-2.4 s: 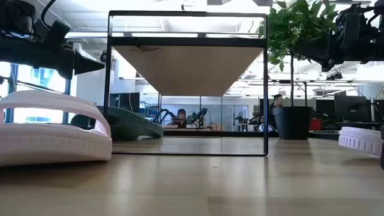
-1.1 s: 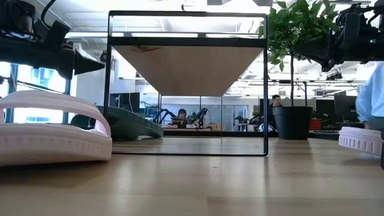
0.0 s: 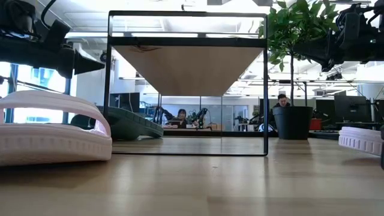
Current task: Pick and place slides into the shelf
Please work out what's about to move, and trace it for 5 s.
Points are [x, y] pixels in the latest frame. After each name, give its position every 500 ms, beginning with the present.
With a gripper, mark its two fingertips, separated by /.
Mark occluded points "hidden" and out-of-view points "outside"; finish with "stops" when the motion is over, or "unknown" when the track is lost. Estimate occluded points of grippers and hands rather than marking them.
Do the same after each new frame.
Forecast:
robot's left gripper: [105, 66]/[105, 66] [105, 40]/[105, 40] [95, 1]/[95, 1] [106, 40]/[106, 40] [93, 48]/[93, 48] [23, 29]/[23, 28] outside outside outside outside outside
robot's right gripper: [293, 50]/[293, 50] [293, 47]/[293, 47] [293, 47]/[293, 47] [293, 50]/[293, 50] [293, 49]/[293, 49] [292, 57]/[292, 57] [293, 57]/[293, 57] [294, 57]/[293, 61] [294, 57]/[294, 62] stops

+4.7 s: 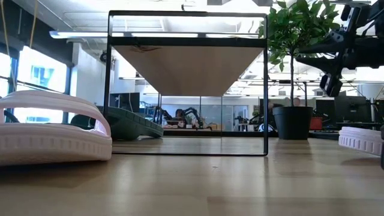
black slide sandal: hidden hidden hidden hidden [2, 71] [7, 83] stops

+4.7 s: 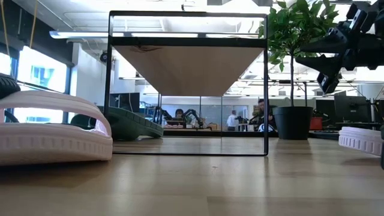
pink slide sandal: [49, 130] [49, 130] [78, 132] stops
black slide sandal: [6, 85] [6, 85] hidden hidden hidden hidden hidden hidden [204, 66] stops
robot's left gripper: outside outside outside outside outside outside [206, 31]/[206, 31] [204, 60]/[204, 60] [199, 67]/[199, 67] [196, 68]/[193, 71] [185, 52]/[179, 57]
robot's right gripper: [299, 52]/[296, 61] [299, 53]/[296, 62] [299, 53]/[296, 62] [301, 50]/[299, 60] [301, 42]/[298, 52] [298, 37]/[295, 47] [294, 43]/[292, 52] [293, 45]/[292, 54] [294, 45]/[292, 53] [294, 45]/[292, 54] [296, 39]/[294, 48]

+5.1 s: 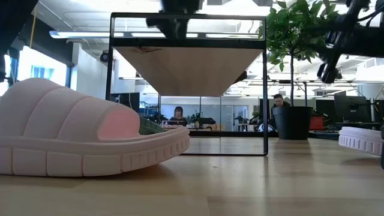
black slide sandal: [383, 148] [383, 148] [383, 148] [383, 148] [378, 150] [371, 154] [365, 157] [355, 164] [345, 174] hidden hidden
robot's left gripper: [182, 46]/[176, 50] [175, 12]/[169, 10] outside outside outside outside outside outside outside outside outside
robot's right gripper: [300, 29]/[297, 40] outside outside outside outside outside outside outside outside outside outside

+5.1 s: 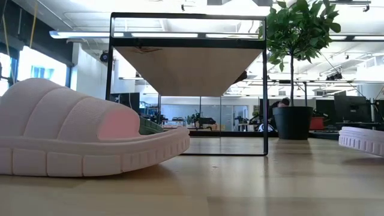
black slide sandal: hidden [207, 13] [195, 47] [197, 52] [198, 55] stops
robot's left gripper: outside outside outside outside outside outside outside outside [106, 47]/[99, 47] [99, 83]/[94, 87] [91, 76]/[86, 77]
robot's right gripper: outside [238, 5]/[238, 5] [219, 34]/[219, 34] [223, 47]/[223, 47] [224, 49]/[224, 50] [222, 41]/[227, 55] [243, 23]/[247, 39] outside/[268, 14] [273, 6]/[274, 24] [275, 9]/[275, 26] [279, 11]/[279, 29]

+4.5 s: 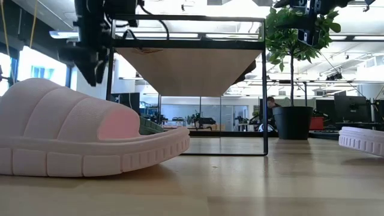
dark green slide sandal: [117, 124] [117, 124] [117, 124] [118, 124] [121, 123] [124, 122] [125, 124] stops
robot's left gripper: [99, 83]/[94, 87] [91, 76]/[86, 77] [85, 83]/[77, 86] [88, 102]/[81, 110] [96, 100]/[91, 109] [94, 108]/[92, 112] [89, 91]/[89, 91] [79, 66]/[77, 67] [95, 86]/[80, 99] [102, 98]/[88, 115] [108, 104]/[98, 120]
robot's right gripper: [275, 9]/[275, 26] [279, 11]/[279, 29] [281, 11]/[279, 27] [281, 12]/[278, 28] [280, 12]/[278, 28] [279, 14]/[277, 30] [278, 15]/[277, 30] [279, 14]/[277, 30] [279, 15]/[277, 30] [279, 16]/[276, 31] [277, 18]/[275, 31]

